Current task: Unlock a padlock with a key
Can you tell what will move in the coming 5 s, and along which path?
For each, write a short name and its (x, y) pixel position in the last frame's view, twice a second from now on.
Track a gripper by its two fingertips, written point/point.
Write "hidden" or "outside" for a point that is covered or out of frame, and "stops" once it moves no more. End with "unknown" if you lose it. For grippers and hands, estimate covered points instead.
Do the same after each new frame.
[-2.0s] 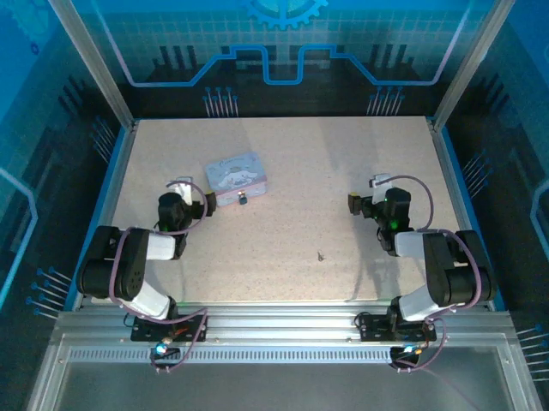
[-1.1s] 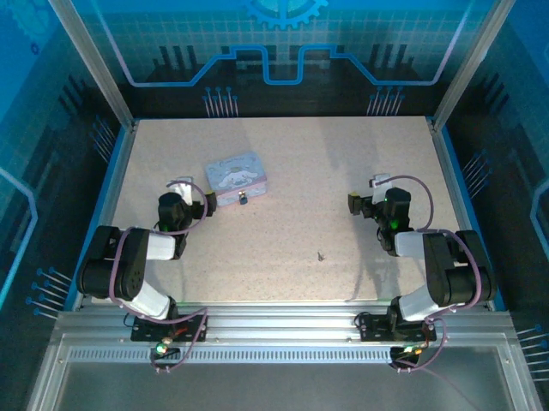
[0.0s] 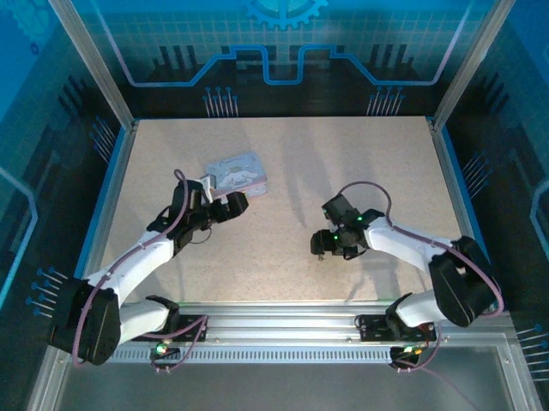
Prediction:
small metal key: (320, 256) (320, 256) (320, 256) (320, 256) (320, 256) hidden hidden (281, 199) (280, 200) stops
robot's left gripper: (220, 204)/(243, 197) (223, 208)/(247, 200) (223, 208)/(247, 200) (223, 206)/(246, 199) (223, 205)/(246, 198) (222, 200)/(245, 193) (245, 192)/(261, 184) (269, 198)/(271, 174) (278, 202)/(274, 185) (275, 194)/(273, 186) (274, 190)/(274, 189)
robot's right gripper: (318, 246)/(338, 248) (313, 248)/(326, 248) (318, 253)/(329, 253) (322, 256)/(329, 256) (325, 256)/(326, 256) (327, 253)/(327, 253) (308, 218)/(308, 218) (291, 193)/(291, 193) (275, 188)/(275, 188) (278, 198)/(278, 198) (280, 196)/(280, 196)

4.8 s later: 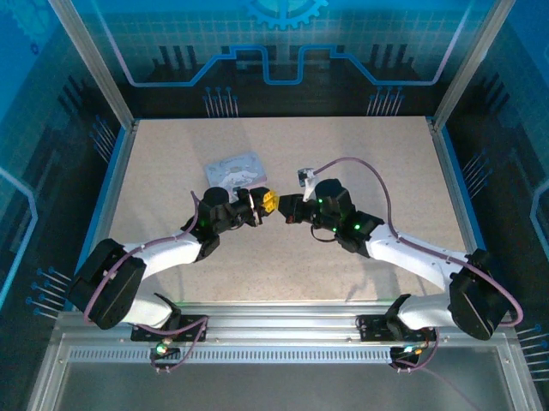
small metal key: (276, 201) (276, 193) (276, 184) (277, 179) (279, 178) (279, 179) (278, 179) (278, 180) (278, 181) (292, 190) (309, 201)
robot's left gripper: (274, 192)/(273, 188) (274, 189)/(274, 189) (273, 161)/(273, 161) (278, 158)/(278, 158) (278, 158)/(278, 158) (278, 159)/(278, 159) (278, 161)/(278, 161) (277, 161)/(277, 161) (276, 161)/(276, 161) (252, 158)/(262, 157) (244, 161)/(266, 160)
robot's right gripper: (280, 196)/(280, 196) (280, 195)/(282, 195) (288, 191)/(295, 192) (287, 180)/(291, 179) (282, 177)/(285, 177) (280, 177)/(281, 177) (280, 179)/(281, 179) (280, 179)/(281, 179) (280, 179)/(280, 179) (295, 190)/(295, 190) (314, 203)/(314, 203)

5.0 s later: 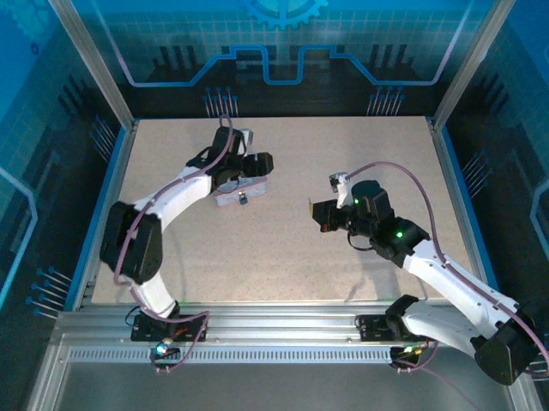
light blue and pink tin box: (236, 179) (236, 179) (244, 184) (269, 205) (275, 209) (277, 211) (277, 211) (279, 209) stops
small blue padlock: (243, 198) (243, 198) (247, 205) (256, 223) (258, 225) (260, 227) (261, 228) (264, 228) (266, 228) hidden hidden
small metal key: (309, 201) (317, 203) (341, 204) (347, 205) (320, 213) (294, 211) (284, 209) (287, 207) stops
robot's left gripper: (244, 160)/(266, 159) (244, 165)/(267, 165) (254, 174)/(276, 175) (277, 201)/(298, 205) (280, 199)/(302, 202) (231, 209)/(250, 205) (246, 219)/(260, 215) (256, 218)/(269, 215) (261, 218)/(272, 216) (259, 223)/(272, 221) (258, 223)/(271, 224)
robot's right gripper: (314, 203)/(314, 203) (323, 205)/(323, 205) (345, 206)/(345, 206) (351, 208)/(351, 208) (333, 215)/(334, 215) (292, 214)/(292, 214) (286, 212)/(287, 212) (289, 211)/(289, 211) (290, 205)/(290, 205) stops

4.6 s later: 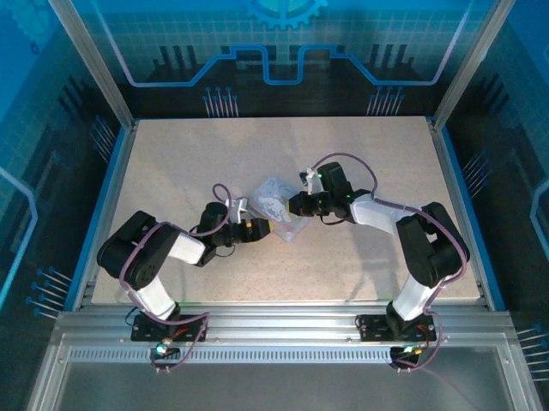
small metal key: (287, 203) (287, 203) (287, 203) (288, 203) (290, 203) (291, 204) (292, 216) (293, 233) (293, 230) (287, 232) (285, 232)
robot's left gripper: (259, 223)/(271, 222) (256, 222)/(269, 224) (254, 219)/(269, 223) (261, 220)/(272, 222) (266, 223)/(275, 224) (270, 224)/(275, 225) (270, 223)/(275, 223) (272, 221)/(277, 220) (273, 222)/(278, 221) (276, 219)/(281, 218) (276, 219)/(281, 218)
robot's right gripper: (289, 205)/(289, 205) (289, 205)/(289, 205) (289, 205)/(289, 205) (290, 204)/(290, 204) (290, 204)/(290, 204) (290, 204)/(290, 204) (295, 212)/(295, 211) (297, 238)/(298, 238) (304, 227)/(304, 227) (292, 234)/(292, 234) (291, 233)/(291, 233)

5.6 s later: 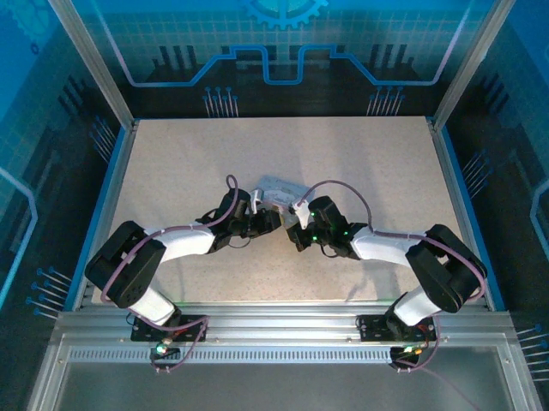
robot's left gripper: (276, 218)/(281, 217) (276, 219)/(281, 217) (276, 219)/(281, 217) (277, 217)/(281, 215) (277, 214)/(282, 212) (280, 220)/(289, 216) (262, 226)/(275, 217) (259, 226)/(267, 217) (267, 228)/(274, 219) (271, 229)/(277, 221) (275, 227)/(279, 221)

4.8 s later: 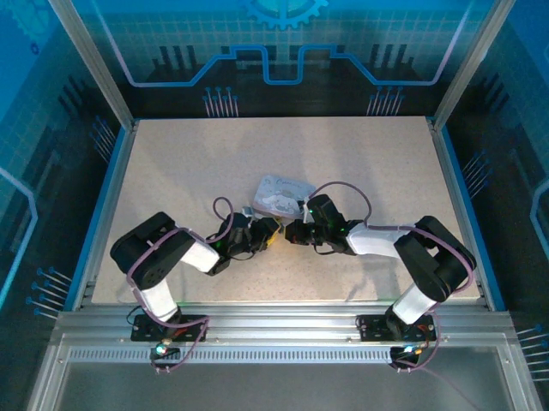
robot's right gripper: (286, 231)/(286, 231) (287, 230)/(287, 230) (286, 229)/(289, 230) (295, 226)/(311, 223) (292, 237)/(301, 215) (295, 238)/(297, 224) (291, 234)/(292, 223) (290, 230)/(291, 224) (292, 223)/(292, 223) stops

